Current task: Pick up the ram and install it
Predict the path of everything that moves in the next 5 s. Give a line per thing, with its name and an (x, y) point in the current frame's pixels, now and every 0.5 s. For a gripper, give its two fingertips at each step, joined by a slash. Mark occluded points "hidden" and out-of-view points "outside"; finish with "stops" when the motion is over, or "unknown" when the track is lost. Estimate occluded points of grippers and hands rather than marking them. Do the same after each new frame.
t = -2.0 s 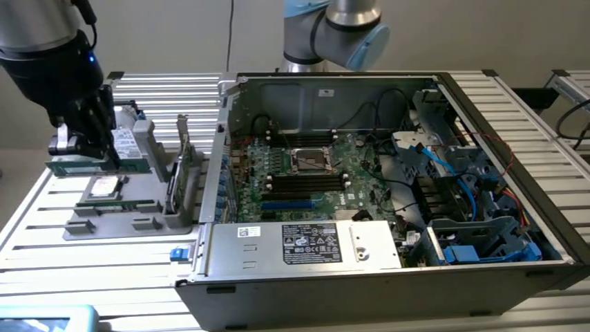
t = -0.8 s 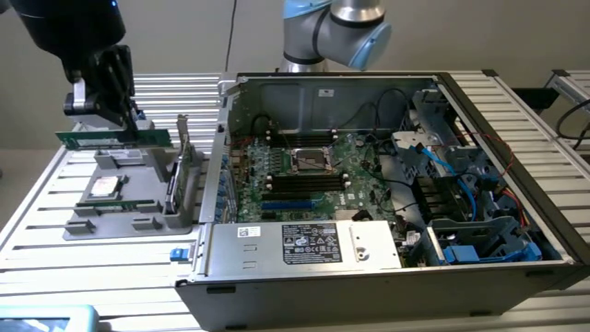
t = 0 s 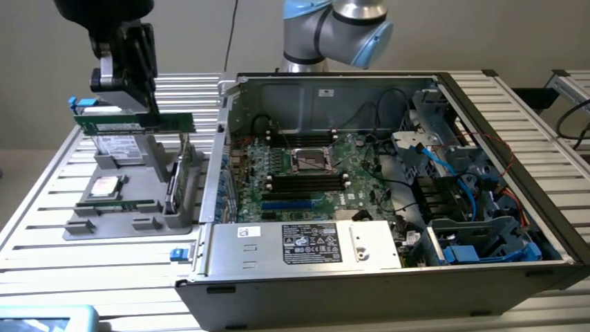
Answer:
green RAM stick: (135, 124) (154, 123) (174, 122) (193, 122) (213, 123) (233, 125) (252, 127) (271, 129) (289, 130) (303, 128) (311, 124)
gripper: (153, 122)/(152, 124) (172, 121)/(172, 123) (191, 121)/(191, 122) (211, 121)/(211, 122) (230, 121)/(230, 123) (249, 123)/(249, 125) (268, 126)/(268, 127) (286, 128)/(286, 129) (303, 128)/(303, 130) (318, 126)/(319, 128) (327, 122)/(328, 124)

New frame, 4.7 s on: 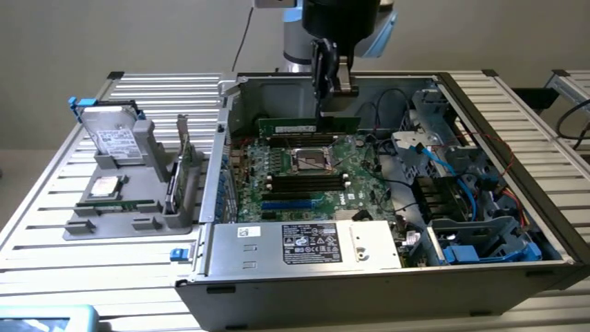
green RAM stick: (309, 127) (313, 121) (316, 116) (318, 113) (318, 114) (318, 116) (317, 119) (317, 122) (316, 124) stops
gripper: (323, 125)/(323, 126) (329, 120)/(330, 121) (329, 114)/(330, 116) (329, 111)/(329, 112) (329, 112)/(330, 113) (329, 114)/(329, 115) (328, 117)/(329, 118) (327, 121)/(328, 122) stops

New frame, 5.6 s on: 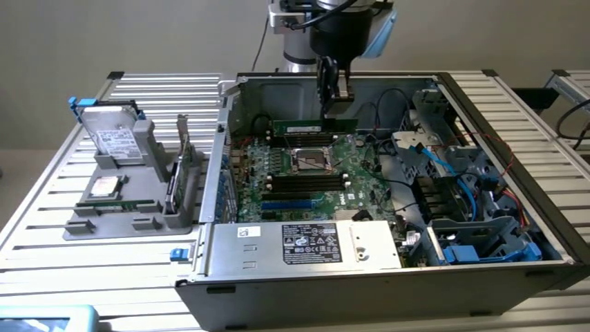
green RAM stick: (315, 127) (315, 128) (314, 131) (313, 134) (313, 136) (313, 138) (312, 142) (312, 145) (312, 148) stops
gripper: (326, 126)/(327, 127) (325, 126)/(326, 127) (325, 129)/(325, 130) (324, 133)/(324, 134) (323, 136)/(324, 137) (323, 137)/(324, 138) (322, 141)/(323, 142) (322, 144)/(322, 145) (322, 147)/(322, 148) (321, 149)/(322, 150) (321, 152)/(321, 153)

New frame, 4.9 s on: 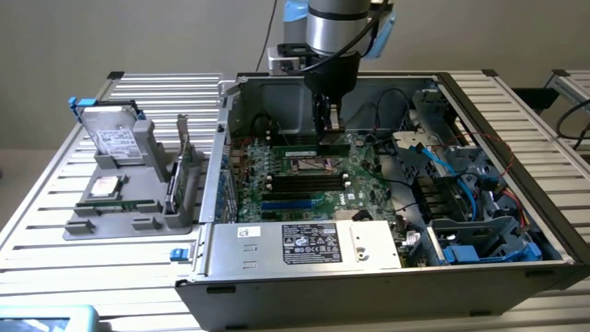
green RAM stick: (312, 152) (311, 154) (311, 156) (311, 157) (311, 158) (310, 160) (310, 162) (310, 164) (310, 167) stops
gripper: (321, 151)/(322, 152) (321, 154)/(321, 155) (320, 155)/(321, 156) (320, 156)/(320, 157) (320, 157)/(320, 159) (319, 159)/(320, 160) (319, 160)/(320, 162) (320, 163)/(320, 164) (320, 165)/(320, 167) (319, 168)/(320, 169) (319, 170)/(320, 172)

